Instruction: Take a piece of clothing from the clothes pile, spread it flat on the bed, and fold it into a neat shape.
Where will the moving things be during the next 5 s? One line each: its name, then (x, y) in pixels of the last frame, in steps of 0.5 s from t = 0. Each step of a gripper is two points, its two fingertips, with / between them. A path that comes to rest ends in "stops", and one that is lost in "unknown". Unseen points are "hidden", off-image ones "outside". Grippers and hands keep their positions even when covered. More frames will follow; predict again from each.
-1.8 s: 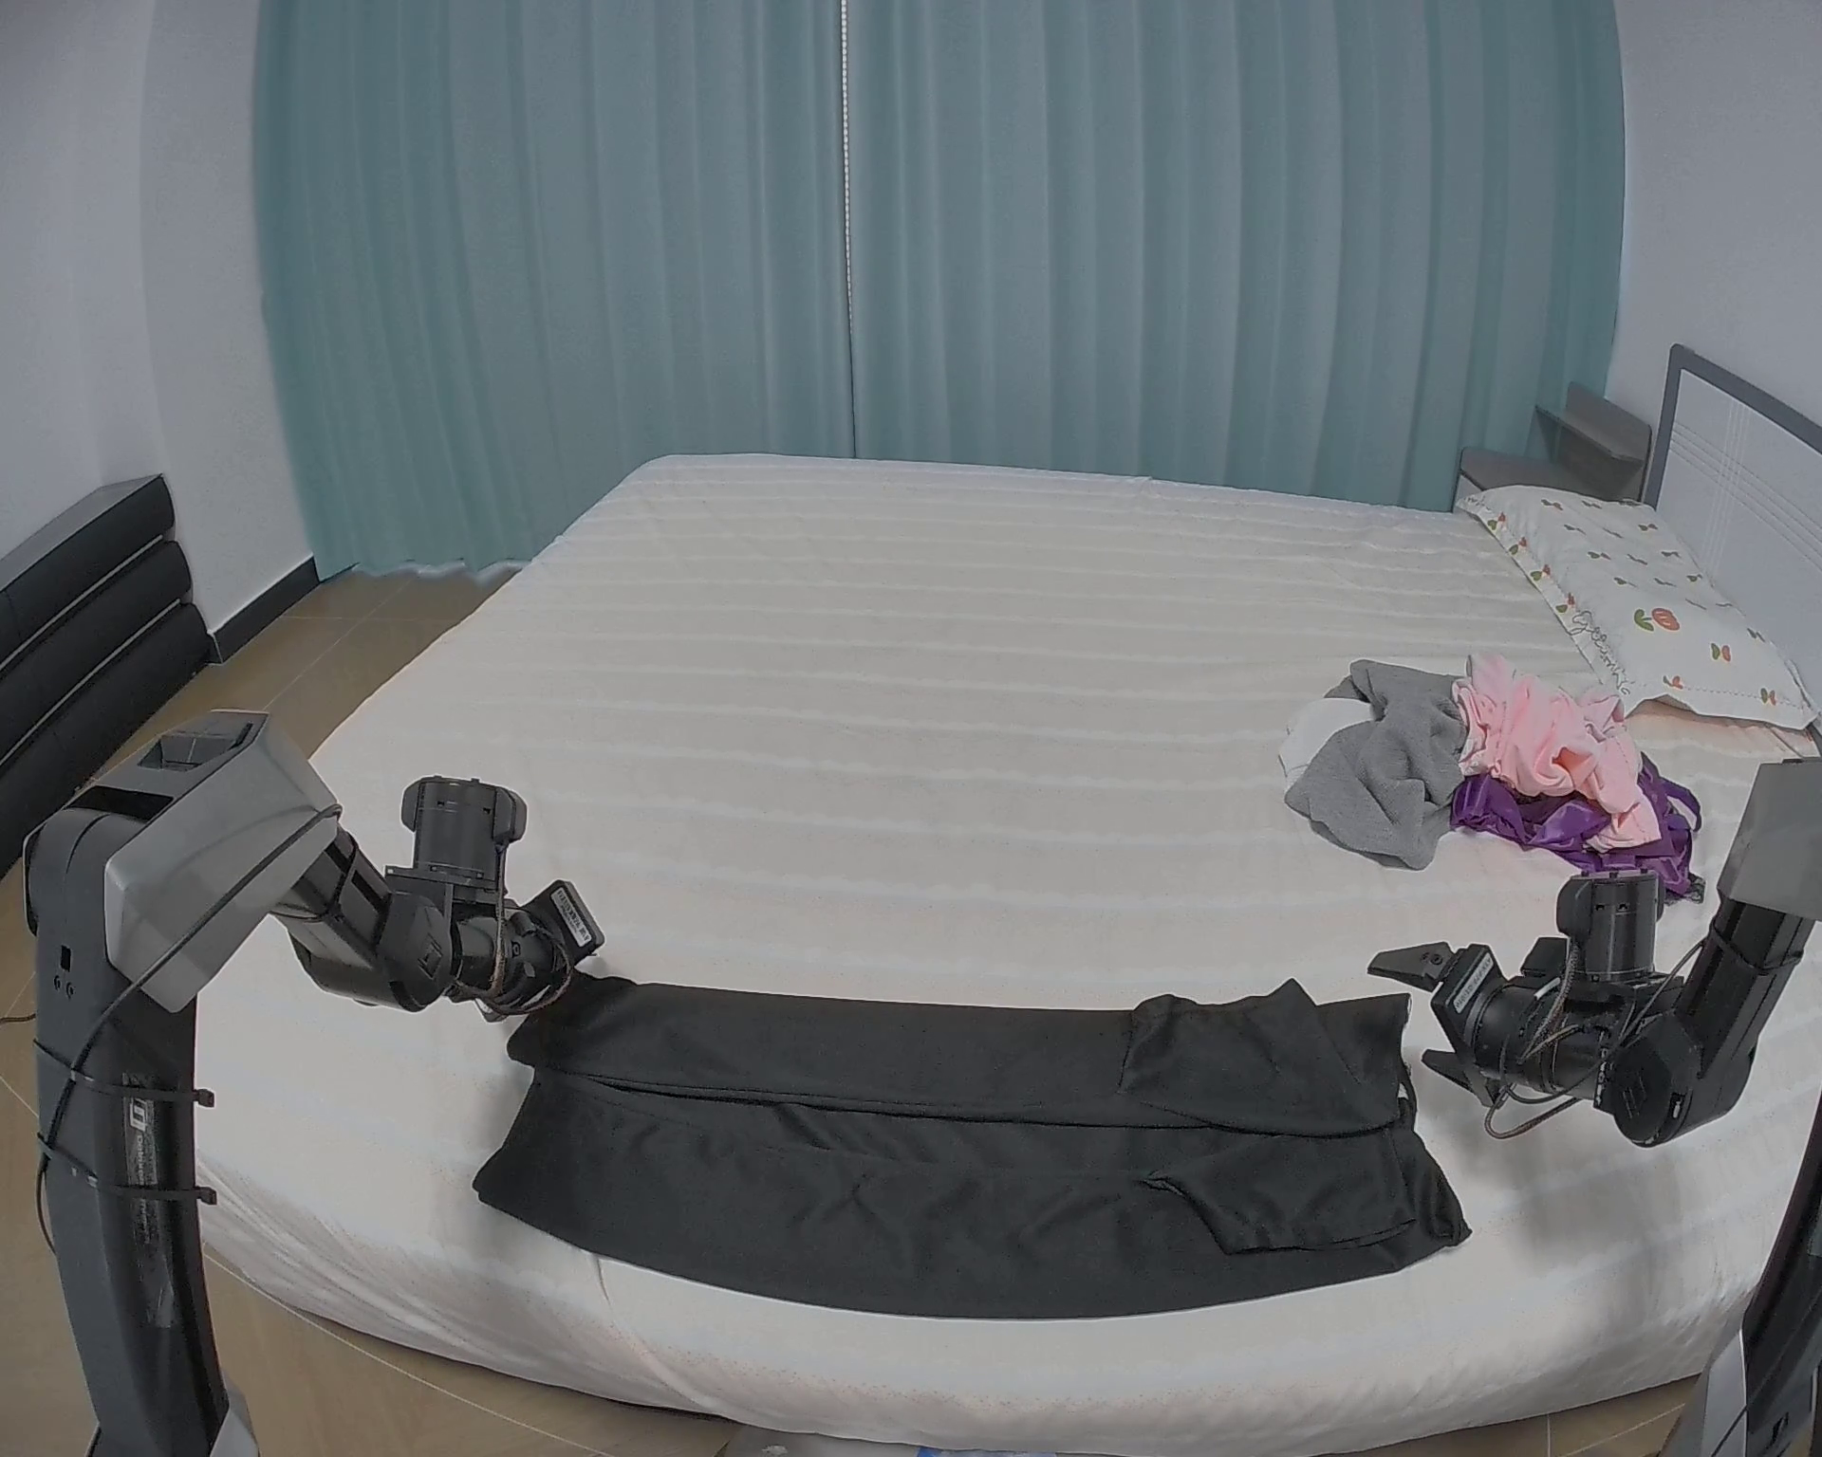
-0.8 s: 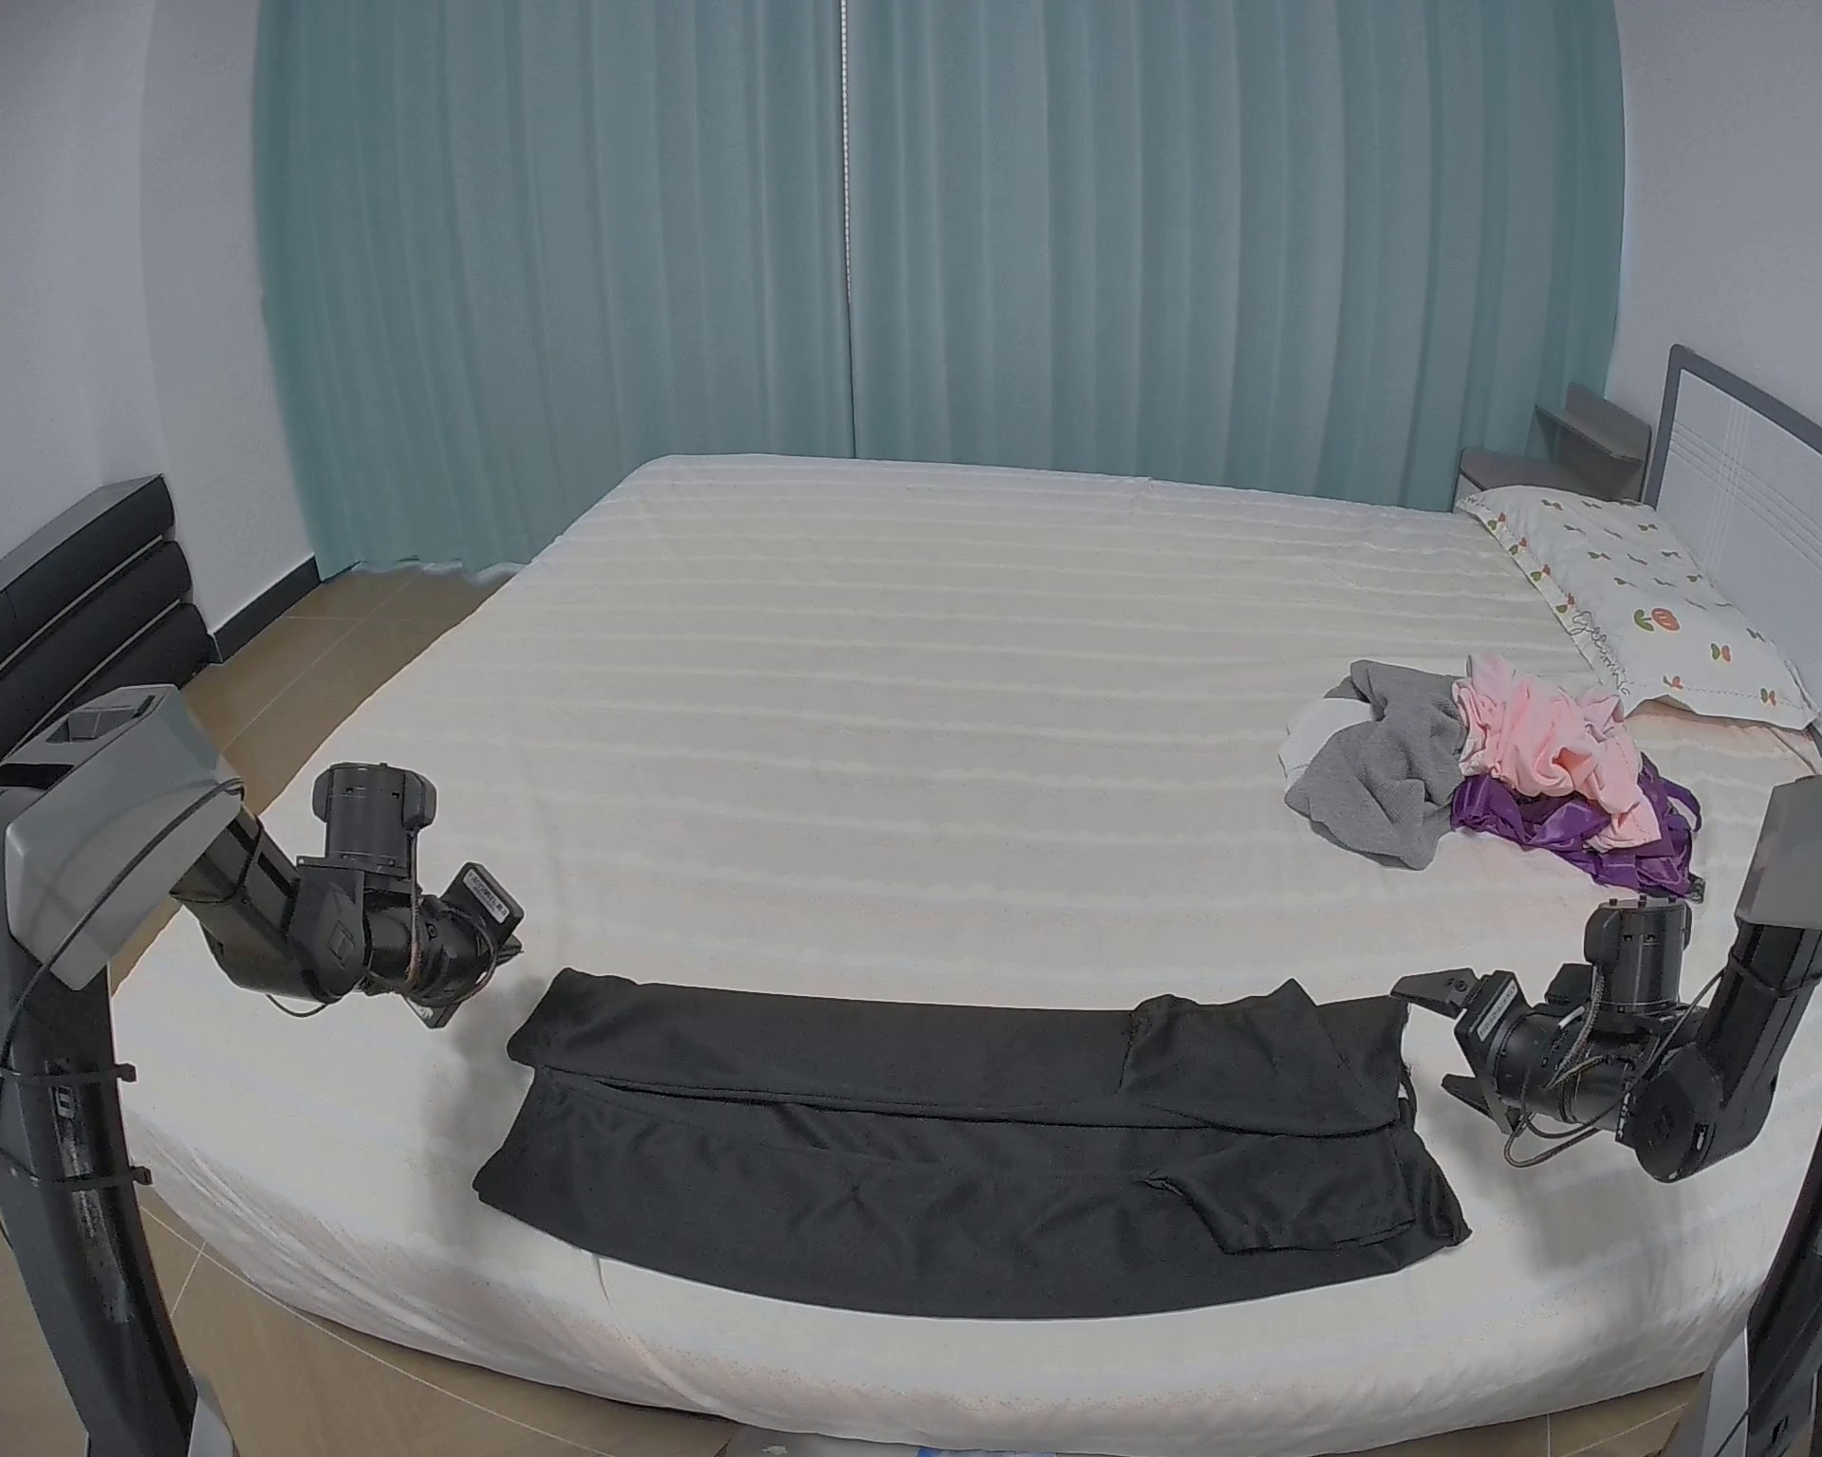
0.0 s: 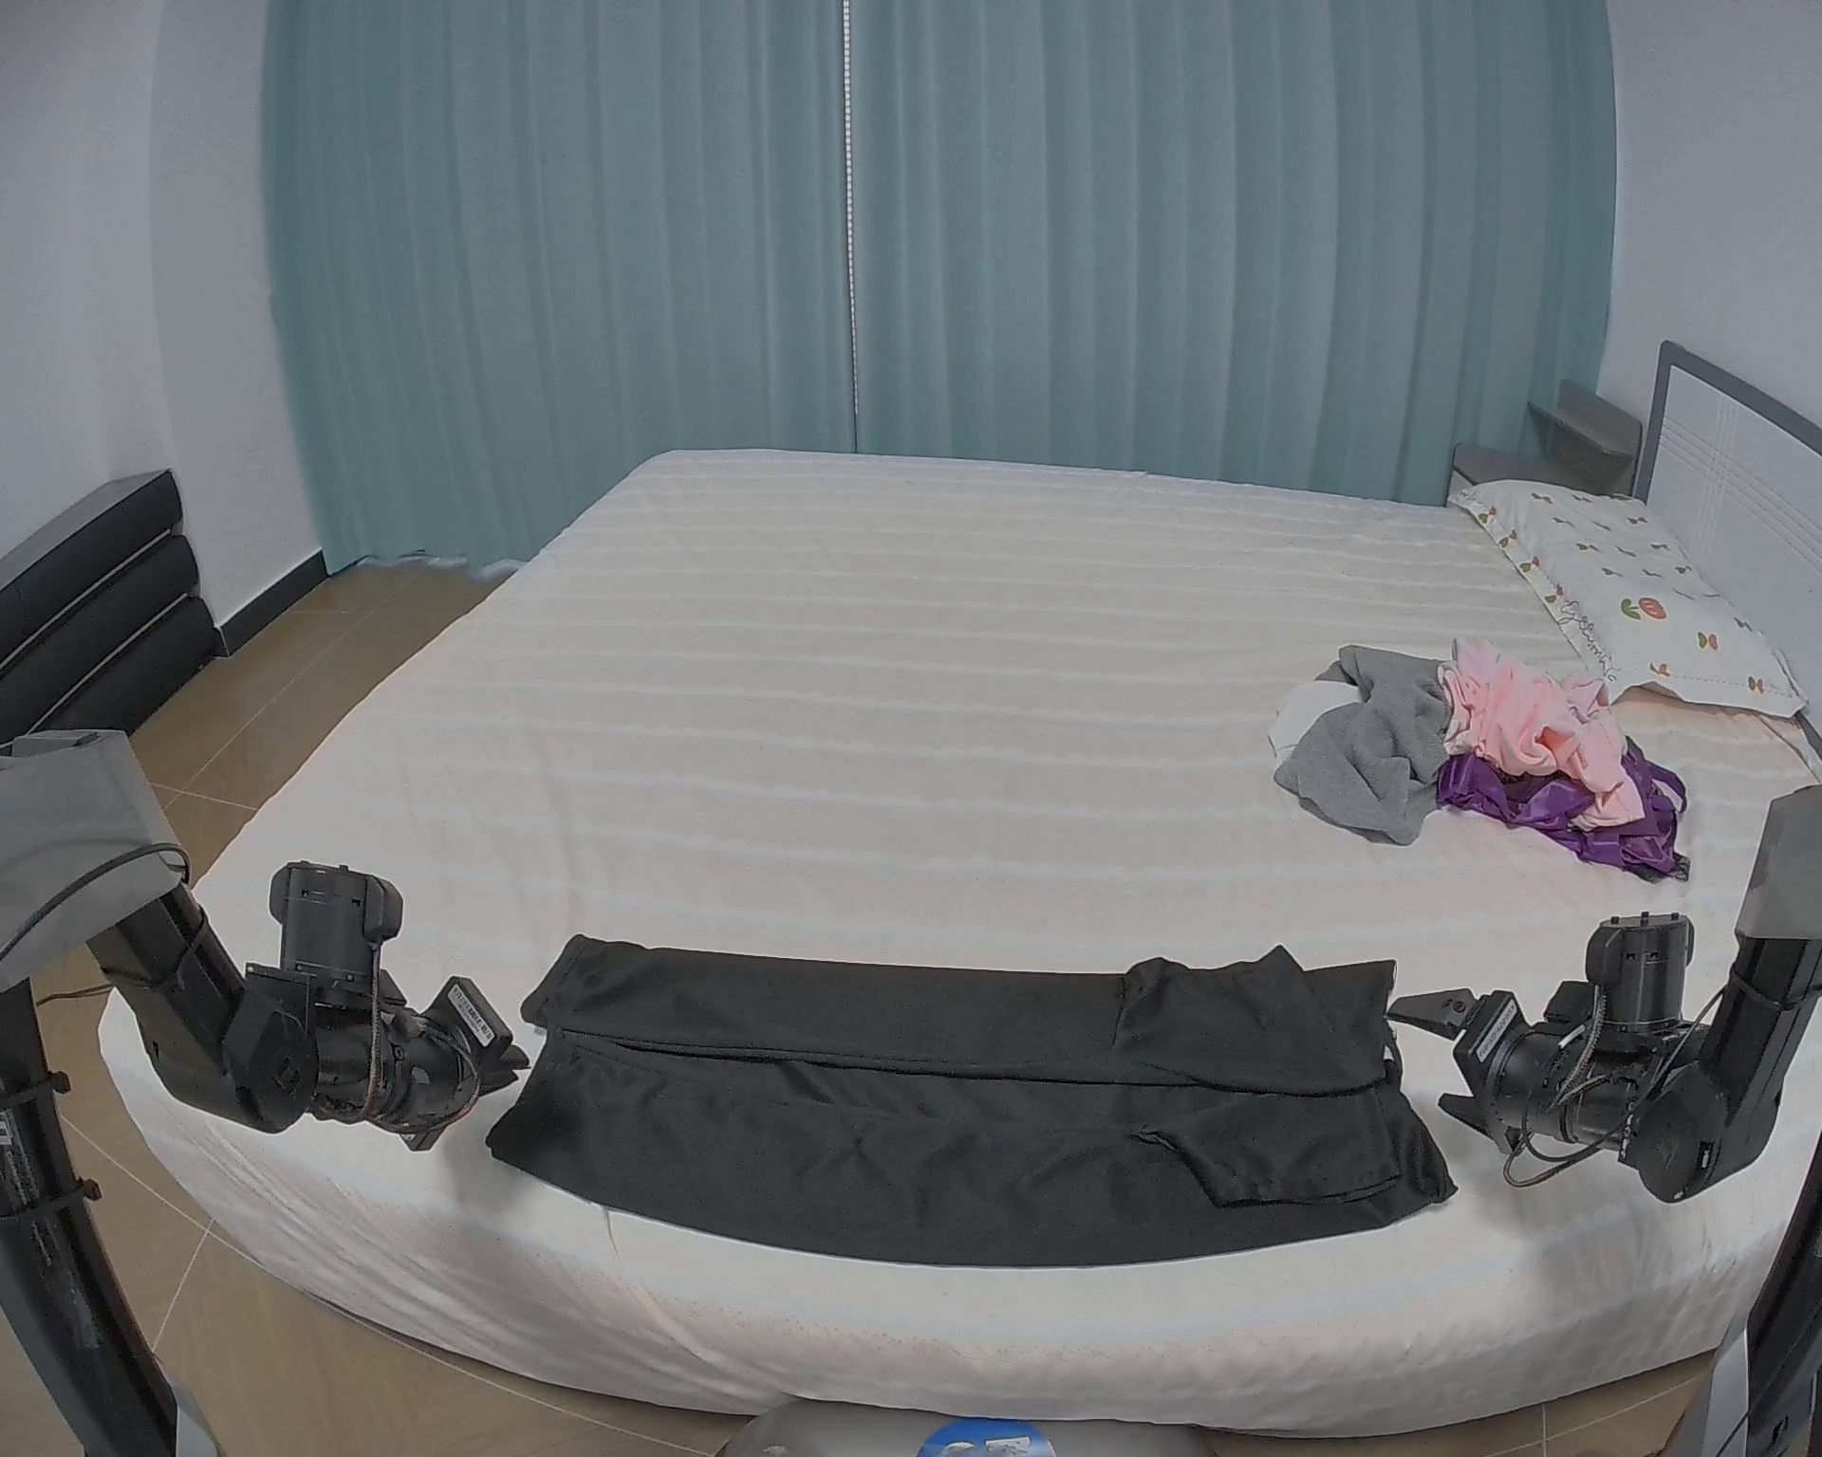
robot's left gripper: (514, 1069)/(525, 1056) (486, 1138)/(563, 1050) (497, 1138)/(517, 1124) (488, 1153)/(494, 1150) (438, 1133)/(531, 1068) (469, 990)/(554, 922) (514, 1018)/(609, 987) (550, 1038)/(639, 1013) (582, 1033)/(589, 1031) (572, 1019)/(580, 1017) (583, 983)/(590, 980)

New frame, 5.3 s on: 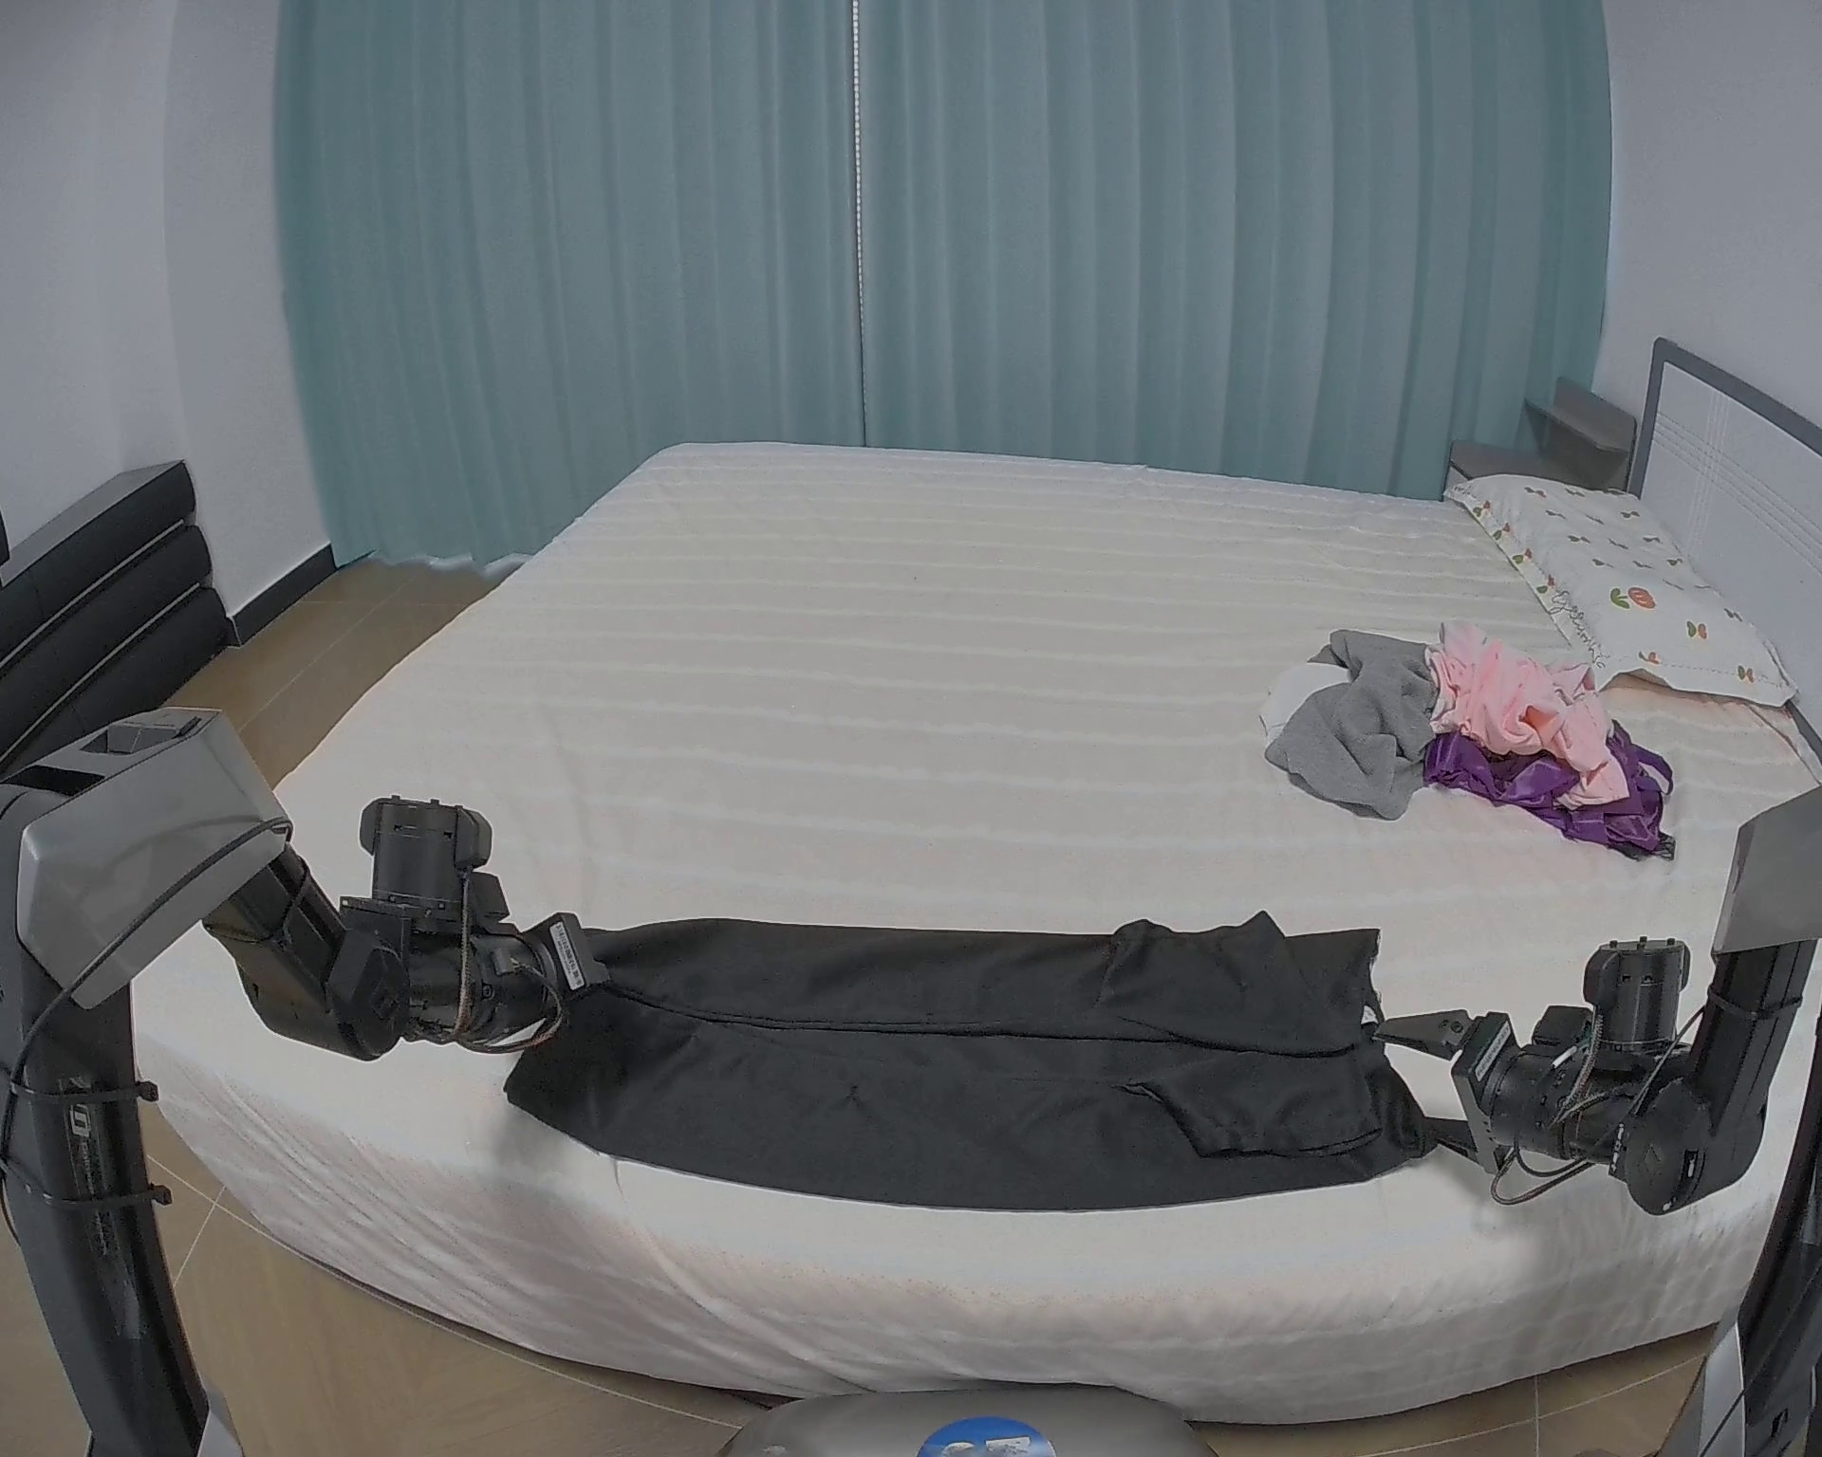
black garment: (968, 1061) (905, 1065) (845, 1071) (770, 1075) (727, 1088) (723, 1093) (726, 1093) (737, 1093) (844, 1093) (983, 1093) (1032, 1097)
robot's left gripper: (596, 977)/(603, 973) (599, 953)/(607, 949) (667, 928)/(676, 924) (799, 932)/(809, 929) (834, 984)/(890, 970) (767, 982)/(892, 922) (668, 1065)/(770, 979) (630, 1106)/(721, 1015) (619, 1103)/(706, 1009) (619, 1101)/(705, 1008) (640, 1115)/(726, 1023)
robot's right gripper: (1385, 1033)/(1423, 1122) (1388, 1029)/(1426, 1118) (1387, 1032)/(1425, 1121) (1386, 1032)/(1424, 1121) (1385, 1033)/(1423, 1122) (1385, 1034)/(1423, 1123) (1384, 1036)/(1423, 1125) (1384, 1036)/(1423, 1125) (1386, 1031)/(1424, 1120) (1364, 1016)/(1412, 1102) (1260, 1049)/(1347, 1111)

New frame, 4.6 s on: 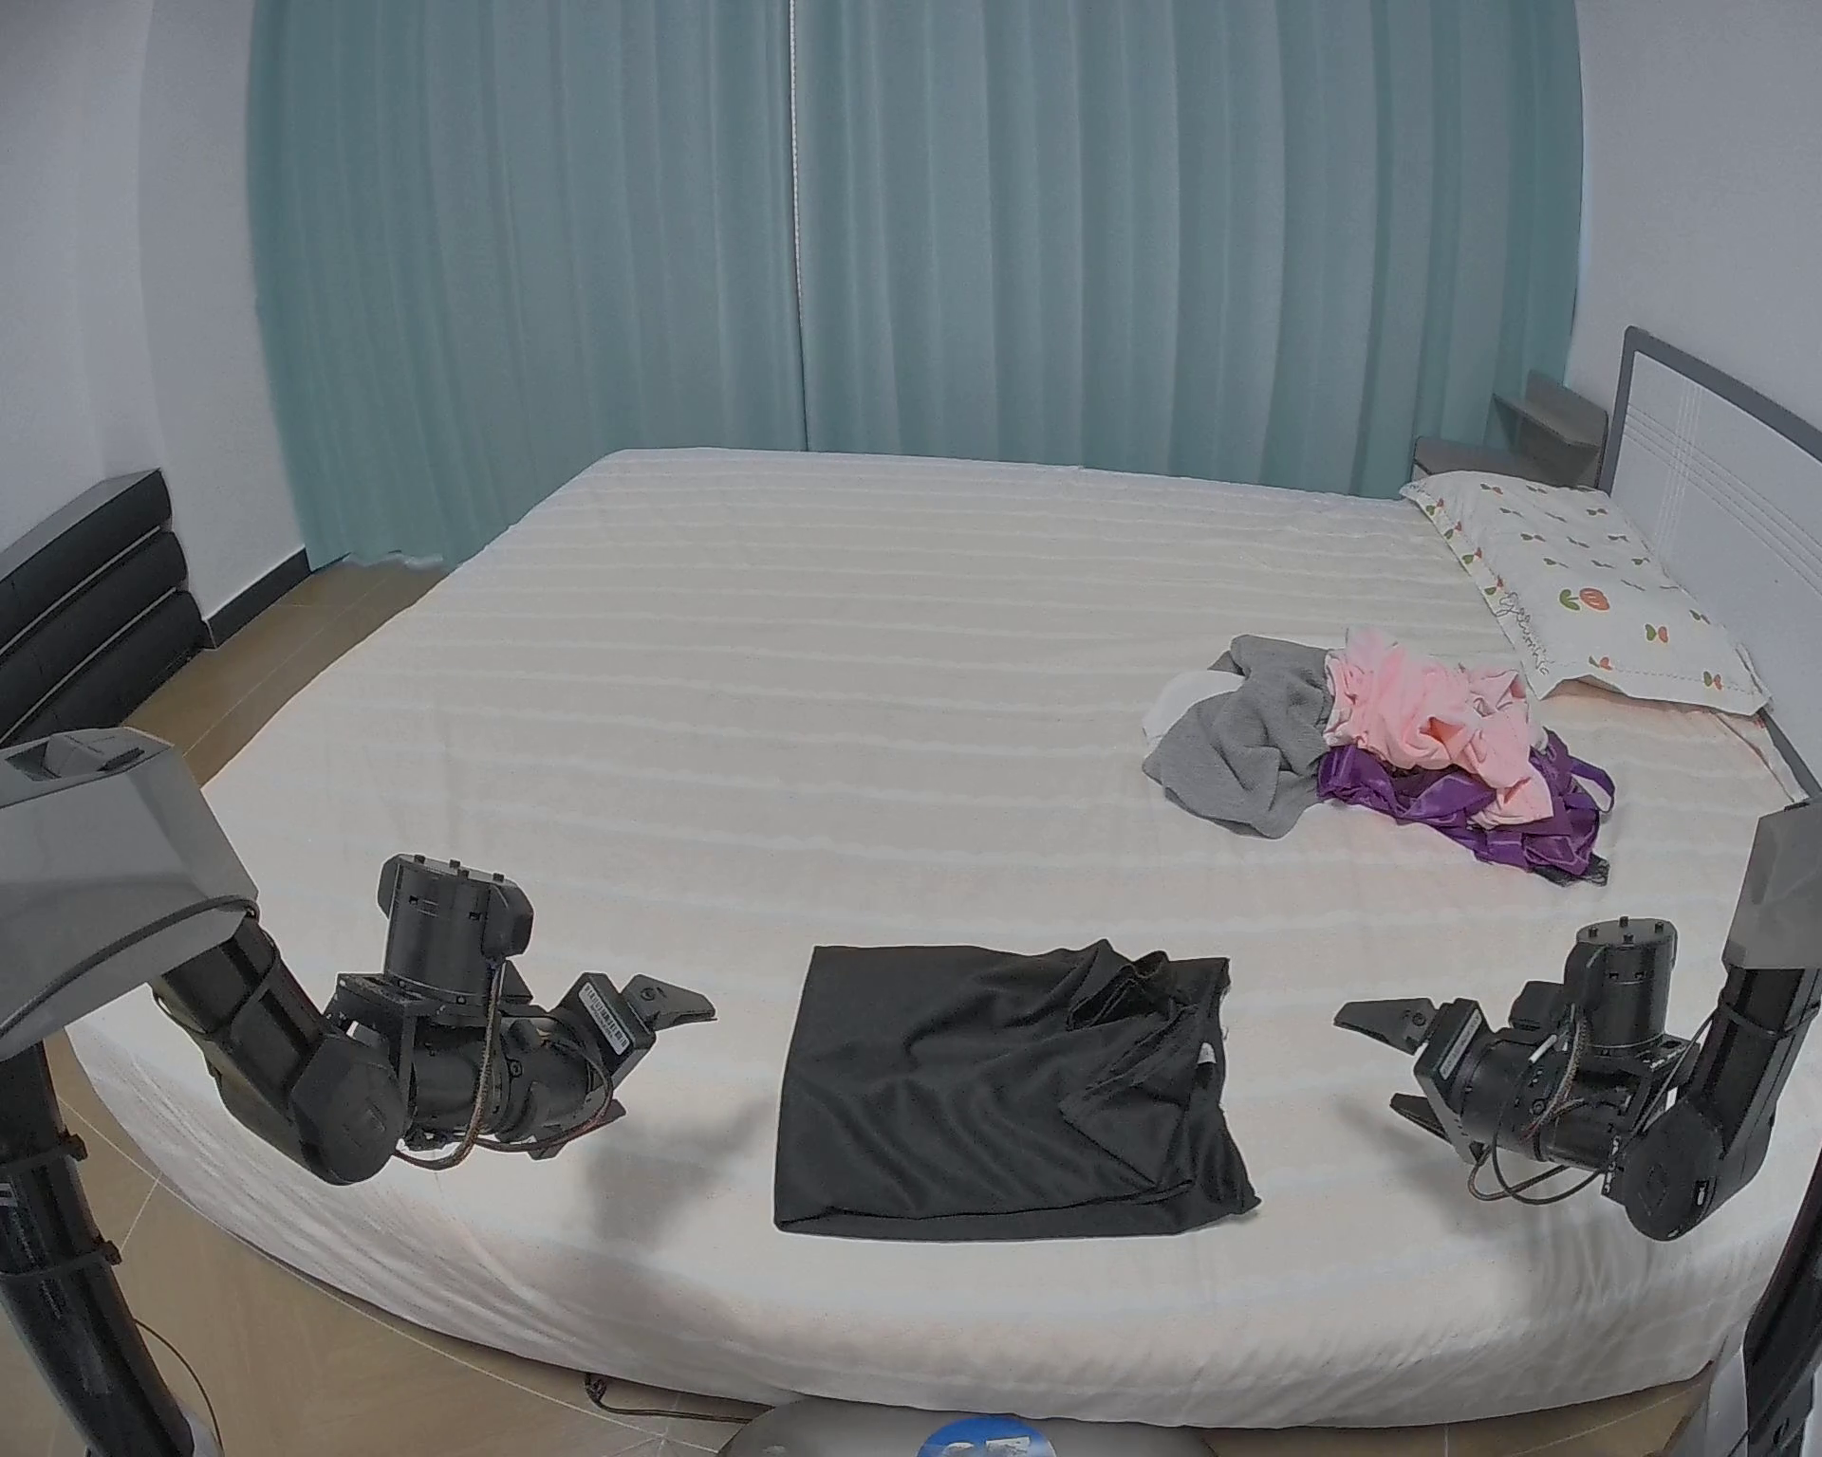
black garment: (1011, 1093) (1037, 1098) (1064, 1102) (1090, 1107) stops
robot's left gripper: (620, 1102)/(706, 1008) (644, 1117)/(728, 1025) stops
robot's right gripper: (1345, 1017)/(1398, 1100) (1242, 1051)/(1338, 1103) (1185, 1077)/(1307, 1104) (1182, 1099)/(1314, 1098) (1237, 1139)/(1369, 1127) (1330, 1156)/(1459, 1144) (1286, 1097)/(1414, 1101) (1172, 1108)/(1305, 1102) (1263, 1166)/(1395, 1149) (1361, 1170)/(1489, 1158) (1285, 1143)/(1402, 1146)

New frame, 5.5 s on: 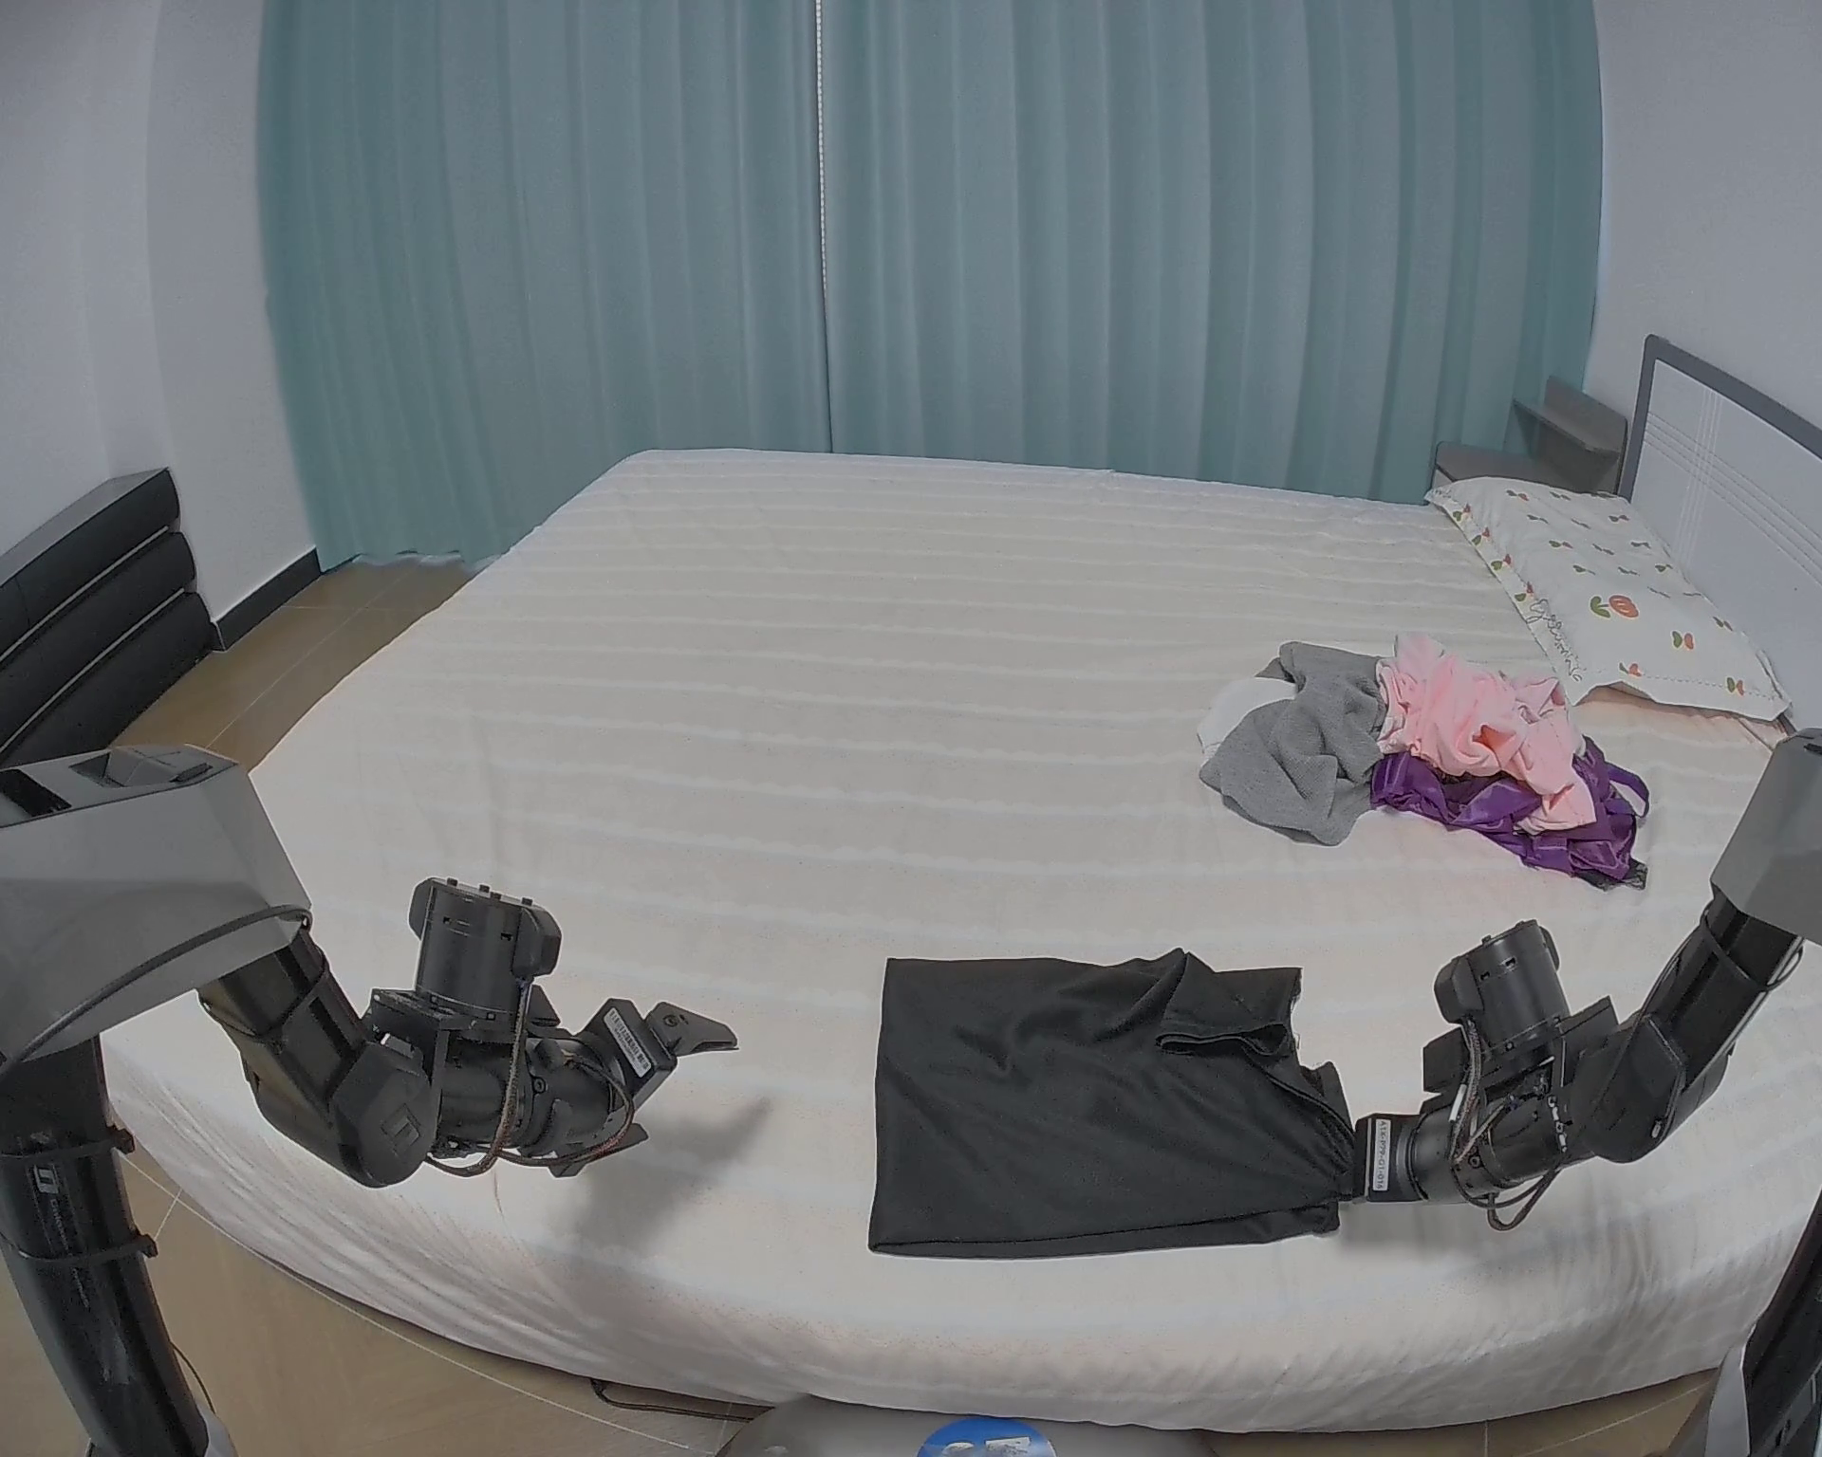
robot's left gripper: (643, 1126)/(729, 1037) (643, 1127)/(729, 1037) (644, 1127)/(730, 1038) (644, 1127)/(731, 1038) (645, 1122)/(732, 1033) (706, 998)/(793, 907) (840, 976)/(939, 904) (895, 970)/(919, 954) (885, 963)/(890, 959) stops
robot's right gripper: (1350, 1184)/(1357, 1184) (1319, 1177)/(1404, 1182) (1169, 1052)/(1285, 1104) (1139, 981)/(1247, 1038) (1239, 918)/(1328, 987) (1268, 906)/(1344, 978) (1268, 909)/(1332, 986) (1264, 919)/(1327, 994) (1278, 920)/(1316, 968) (1308, 929)/(1311, 934) (1295, 927)/(1320, 961)

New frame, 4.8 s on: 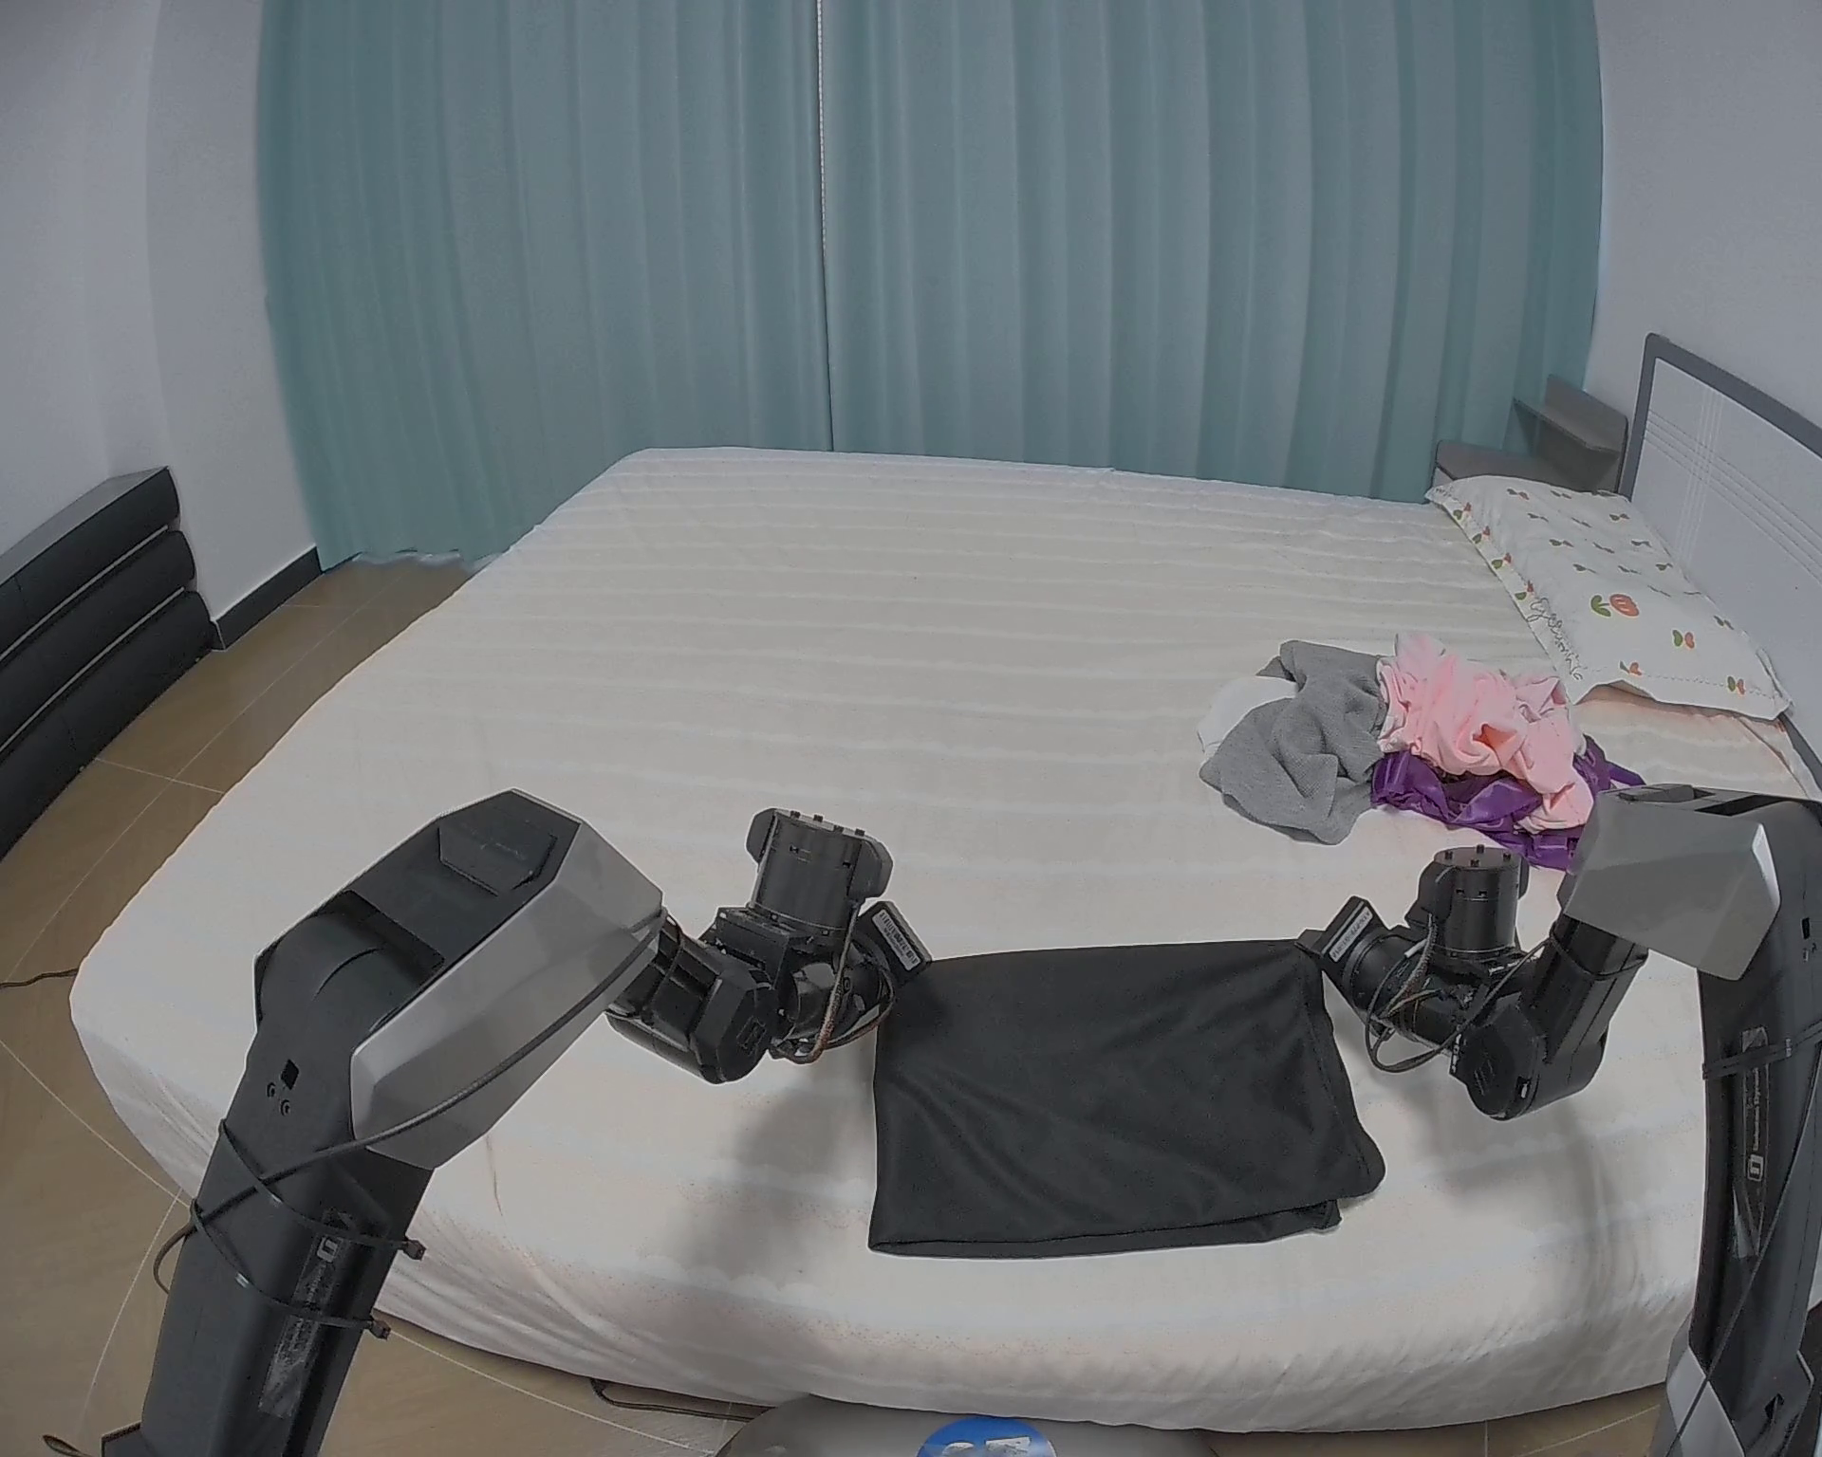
black garment: (1116, 1098) (1116, 1098) (1116, 1098) (1116, 1098) (1117, 1098) (1119, 1098) (1115, 1081) (1089, 1075) (1048, 1077) (1007, 1080) (991, 1081)
robot's left gripper: (880, 963)/(886, 958) (833, 992)/(925, 917) (757, 1054)/(844, 963) (734, 1066)/(818, 972) (732, 1065)/(817, 971) (734, 1065)/(819, 971) (736, 1065)/(822, 972) (741, 1054)/(825, 959) (764, 1043)/(851, 951) (726, 1059)/(828, 987) (727, 1062)/(829, 992)
robot's right gripper: (1308, 940)/(1312, 945) (1289, 910)/(1341, 988) (1312, 1050)/(1373, 1115) (1347, 1155)/(1351, 1158) (1361, 1160)/(1365, 1162) (1336, 1131)/(1406, 1170) (1359, 1053)/(1413, 1123) (1368, 1030)/(1418, 1104) (1365, 1025)/(1415, 1099) stops

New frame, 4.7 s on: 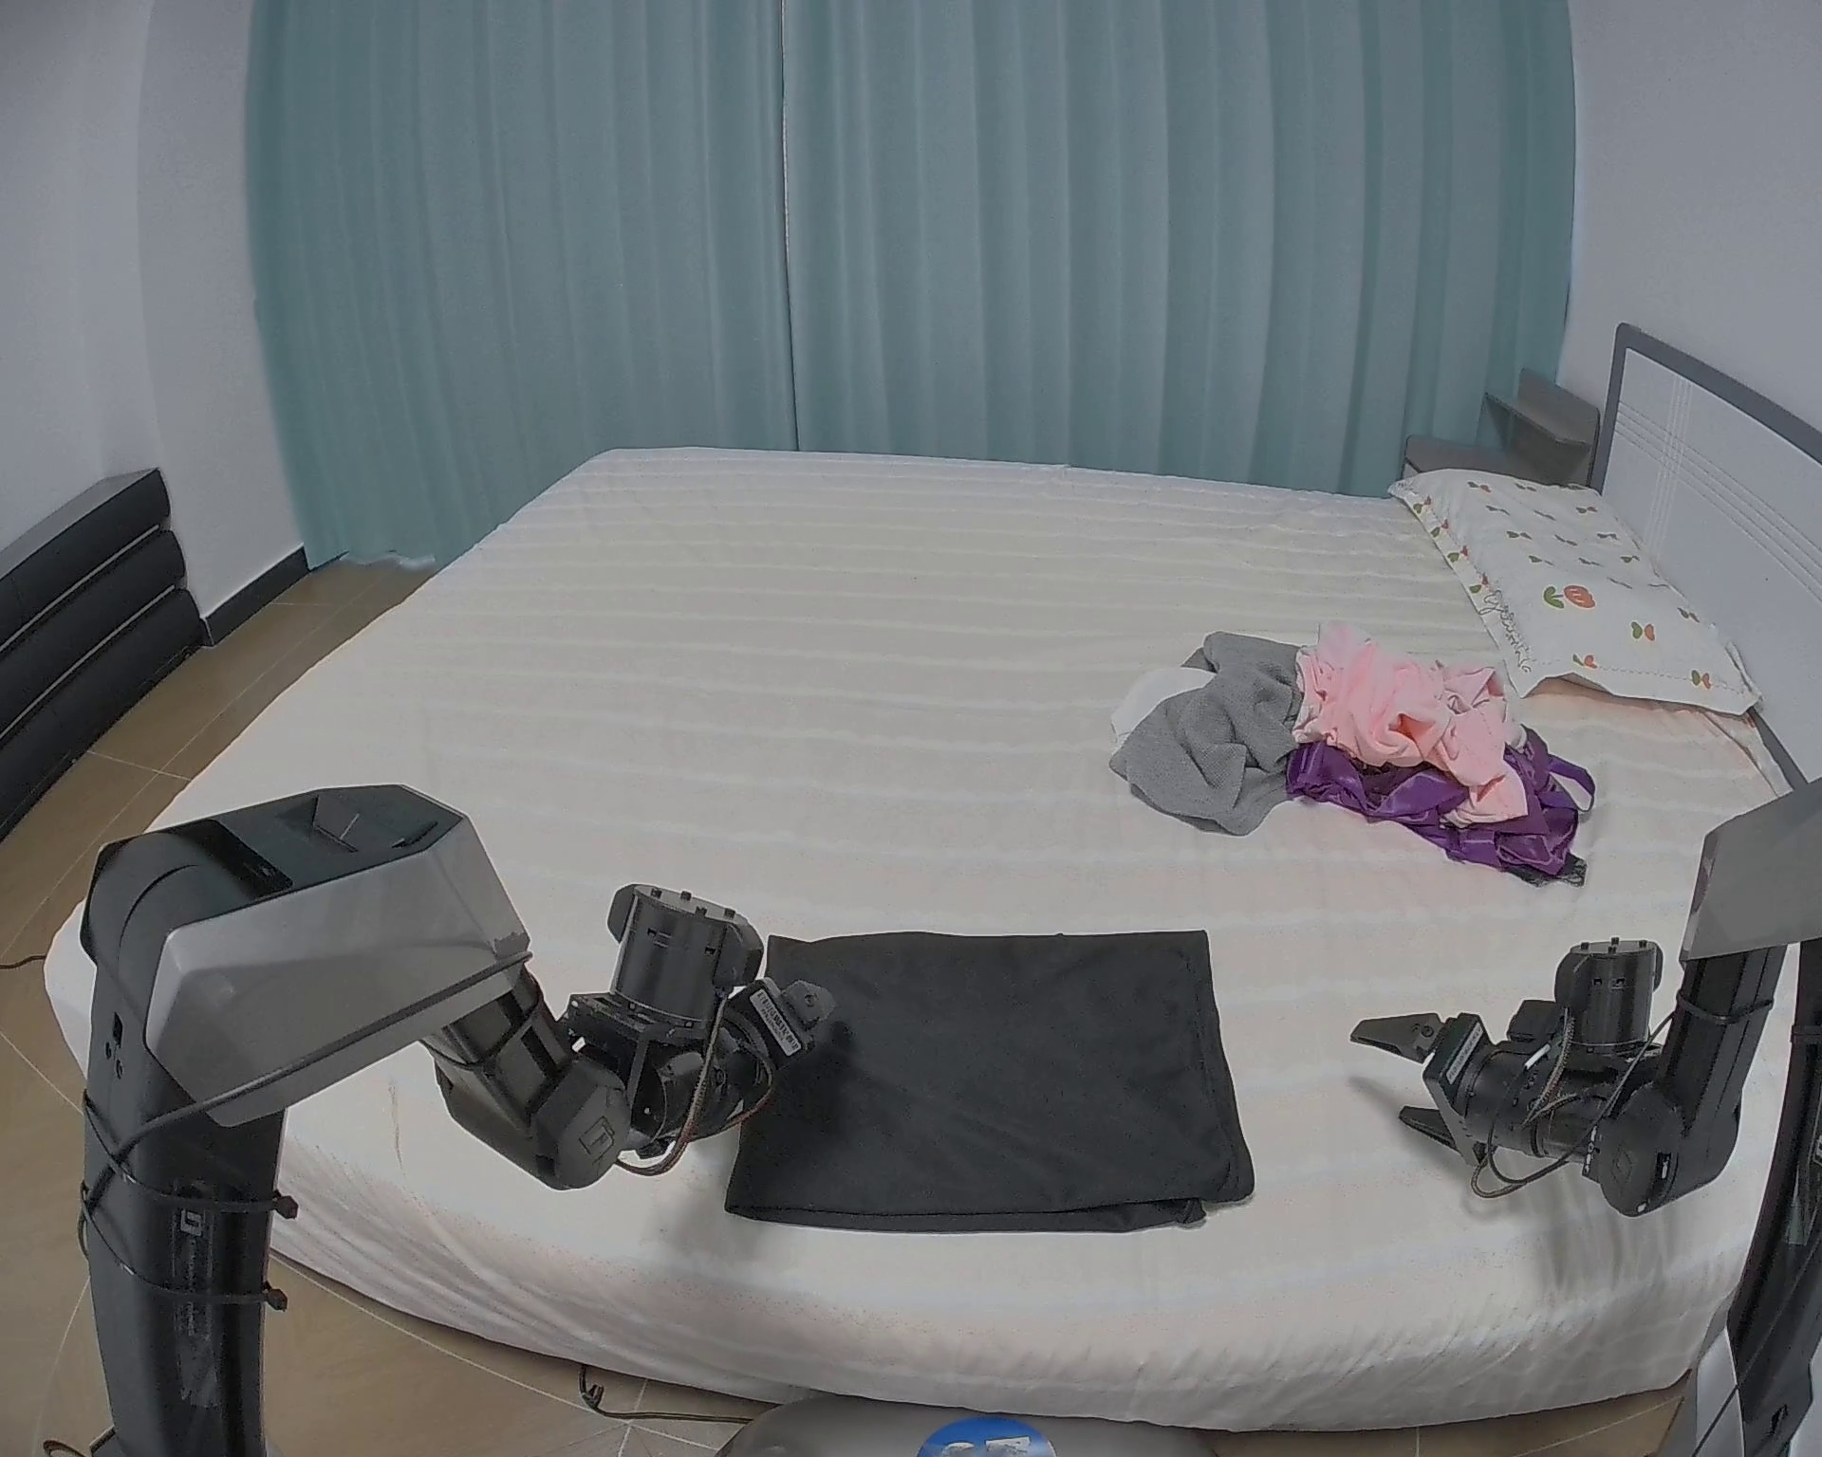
black garment: (991, 1081) (991, 1081) (991, 1081) (992, 1079) (986, 1073) (968, 1065) (952, 1057) (944, 1049) (948, 1060) stops
robot's left gripper: (717, 1069)/(820, 998) (739, 1063)/(832, 999) (781, 1039)/(788, 1035) (782, 1037)/(788, 1033) (765, 1020)/(770, 1015) (742, 997)/(748, 992) (726, 993)/(732, 988) (728, 977)/(734, 972) (712, 999)/(763, 953) (668, 1028)/(750, 941) (544, 929)/(605, 811)
robot's right gripper: (1357, 1035)/(1404, 1113) (1354, 1035)/(1401, 1111) (1351, 1042)/(1399, 1118) (1349, 1044)/(1397, 1120) (1349, 1044)/(1397, 1120) (1349, 1044)/(1397, 1120) (1349, 1044)/(1396, 1120) (1349, 1044)/(1397, 1120) (1349, 1044)/(1397, 1120) (1352, 1040)/(1398, 1116) (1451, 907)/(1494, 989)

